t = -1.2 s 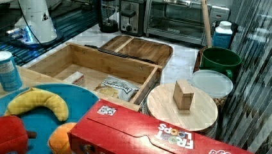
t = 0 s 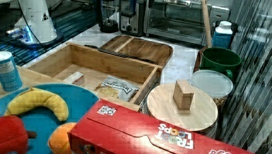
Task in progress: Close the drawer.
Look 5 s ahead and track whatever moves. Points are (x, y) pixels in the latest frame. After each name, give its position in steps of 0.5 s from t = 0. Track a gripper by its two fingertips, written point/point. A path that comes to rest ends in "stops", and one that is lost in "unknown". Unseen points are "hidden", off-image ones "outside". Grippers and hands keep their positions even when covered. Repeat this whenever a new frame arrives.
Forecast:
wooden drawer with black handle: (98, 77) (98, 77) (98, 77) (98, 77) (94, 80) (90, 84) (82, 91) (70, 101) (64, 107) (58, 112) (57, 113)
bag of chips: (116, 89) (116, 89) (116, 89) (116, 89) (112, 92) (108, 96) (106, 99) hidden hidden hidden hidden
small white and red box: (74, 80) (74, 80) (74, 80) (74, 80) (70, 83) (65, 86) (62, 88) hidden hidden hidden hidden
black robot gripper: (132, 12)/(133, 12) (132, 23)/(134, 22) (130, 36)/(132, 36) (129, 50)/(130, 50) (125, 57)/(127, 56) (120, 61)/(122, 61) (113, 68)/(116, 68) (105, 78)/(107, 77) (99, 83)/(101, 82) (93, 88)/(95, 87) (92, 89)/(94, 88)

